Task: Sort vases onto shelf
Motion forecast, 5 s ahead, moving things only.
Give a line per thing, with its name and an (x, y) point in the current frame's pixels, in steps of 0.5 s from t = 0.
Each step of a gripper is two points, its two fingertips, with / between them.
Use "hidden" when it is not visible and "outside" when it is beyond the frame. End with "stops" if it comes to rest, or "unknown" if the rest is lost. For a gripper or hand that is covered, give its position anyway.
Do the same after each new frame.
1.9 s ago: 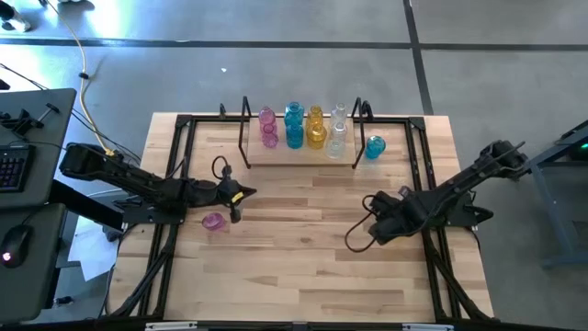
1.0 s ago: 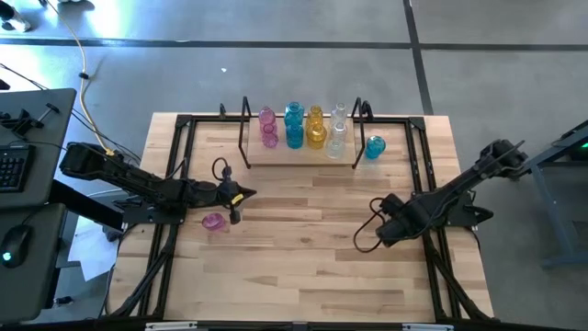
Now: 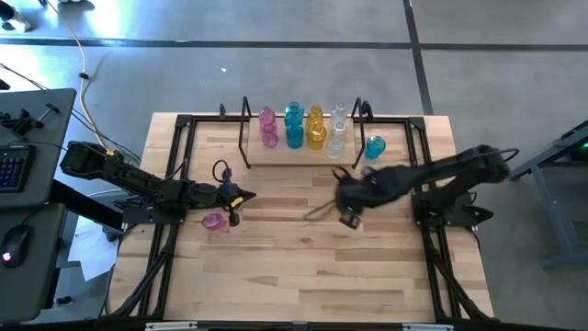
robot's right gripper: (351, 204)/(354, 198) (312, 162)/(313, 156) (315, 152)/(316, 145) (317, 150)/(318, 144) (317, 152)/(319, 142) (318, 151)/(319, 140) (317, 147)/(319, 136) (324, 147)/(326, 137) (345, 151)/(345, 150) (380, 160)/(380, 160) (390, 144)/(398, 143)

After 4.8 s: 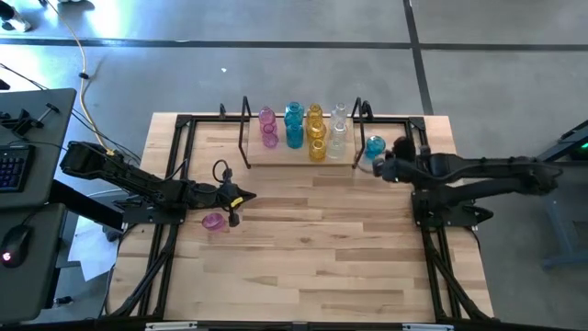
small blue glass vase: (374, 147) (374, 147) (374, 147) (374, 146) (378, 147) (387, 152) (397, 157) (379, 176) (363, 194) (350, 198) (342, 192)
robot's right gripper: (386, 151)/(390, 150) (385, 137)/(394, 136) (383, 137)/(390, 137) (377, 137)/(385, 136) (378, 139)/(383, 139) (388, 142)/(389, 141) (393, 152)/(394, 152) (380, 170)/(381, 170) (362, 185)/(363, 185) (356, 193)/(356, 192) (335, 213)/(338, 200)

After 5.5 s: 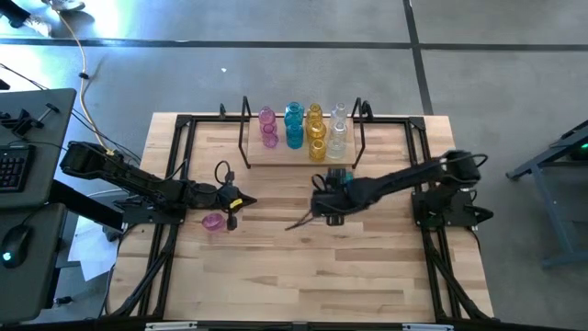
small blue glass vase: (343, 184) hidden hidden hidden hidden (356, 192) (356, 194) (330, 203) (290, 210) (276, 196) (276, 192)
robot's right gripper: (327, 200)/(328, 185) (328, 194)/(327, 180) (332, 200)/(330, 185) (334, 205)/(332, 190) (336, 205)/(333, 190) (341, 204)/(339, 191) (341, 202)/(340, 195) (328, 213)/(327, 206) (283, 212)/(284, 205) (268, 199)/(270, 192) (269, 192)/(274, 182)

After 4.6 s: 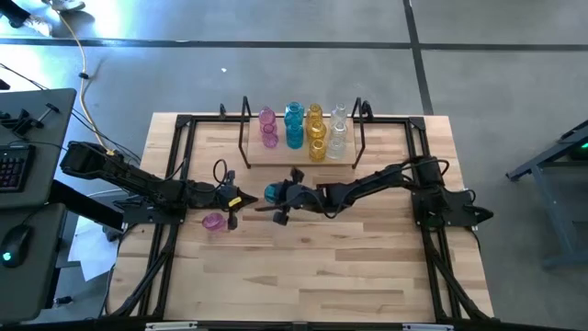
small blue glass vase: (276, 193) (276, 191) (277, 191) (277, 191) (277, 191) (279, 190) (285, 168) (288, 155) (291, 153) stops
robot's left gripper: (258, 200)/(258, 200) (258, 200)/(258, 200) (260, 198)/(260, 200) (269, 186)/(272, 195) (278, 183)/(283, 196) (282, 182)/(284, 190) (290, 159)/(294, 166) (289, 144)/(293, 151) (291, 140)/(295, 147) stops
robot's right gripper: (268, 195)/(270, 189) (269, 193)/(273, 182) (282, 195)/(285, 183) (299, 197)/(299, 196) (311, 209)/(311, 209) stops

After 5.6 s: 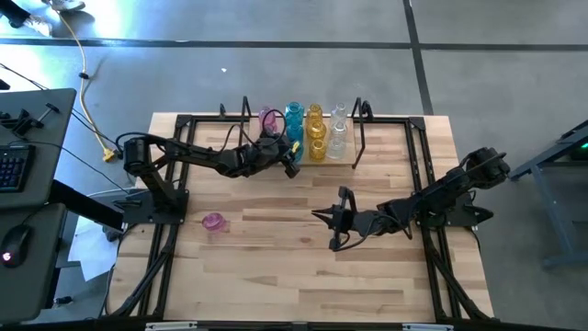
robot's left gripper: (295, 141)/(300, 148) (296, 139)/(301, 147) (295, 138)/(301, 147) (289, 153)/(293, 161) (286, 165)/(286, 165) (288, 158)/(288, 158) (290, 159)/(290, 159) (267, 194)/(267, 194) (218, 203)/(219, 207) (209, 205)/(214, 219) (212, 209)/(216, 224)

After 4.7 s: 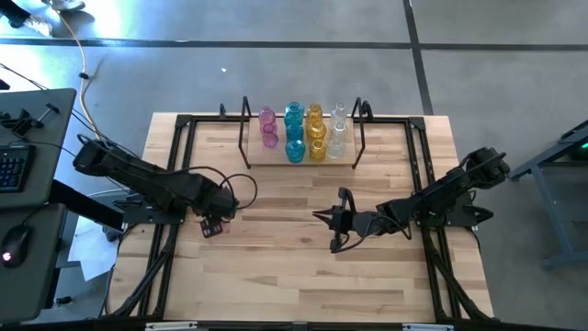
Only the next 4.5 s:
small pink glass vase: (214, 222) hidden hidden (201, 199) (200, 196) hidden hidden hidden hidden hidden
robot's left gripper: (208, 205)/(212, 220) (211, 207)/(214, 222) (212, 203)/(216, 218) (211, 189)/(216, 203) (203, 186)/(209, 200) (197, 186)/(202, 198) (195, 186)/(198, 193) (203, 188)/(204, 192) (207, 193)/(208, 196) (216, 194)/(216, 196)

